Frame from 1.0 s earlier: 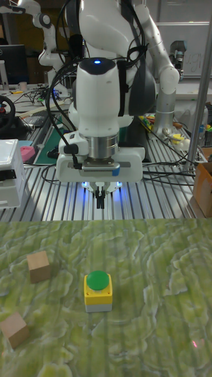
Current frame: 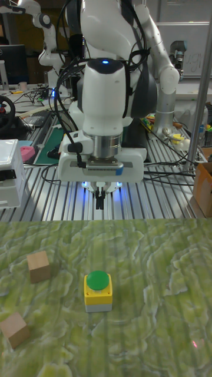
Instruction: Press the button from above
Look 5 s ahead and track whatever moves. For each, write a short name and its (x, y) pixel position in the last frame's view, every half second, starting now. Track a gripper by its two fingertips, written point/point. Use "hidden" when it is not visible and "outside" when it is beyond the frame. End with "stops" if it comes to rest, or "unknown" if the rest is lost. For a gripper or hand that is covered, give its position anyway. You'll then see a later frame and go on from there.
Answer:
robot gripper: (98, 209)/(102, 209) (99, 213)/(103, 213) (100, 219)/(104, 219) (98, 217)/(103, 217) (97, 216)/(102, 216) (99, 195)/(104, 195) (99, 208)/(104, 208) (100, 220)/(105, 220) (100, 224)/(105, 224) (99, 226)/(104, 227) (99, 229)/(103, 229)

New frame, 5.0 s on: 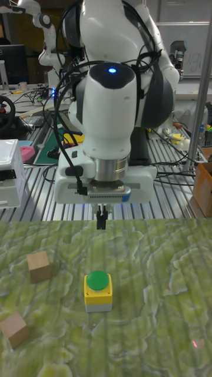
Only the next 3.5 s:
robot gripper: (99, 229)/(103, 229) (98, 246)/(102, 246) (97, 259)/(101, 259) (97, 274)/(101, 275) (97, 278)/(101, 279) (97, 283)/(101, 283) (93, 267)/(97, 267) (89, 251)/(93, 251)

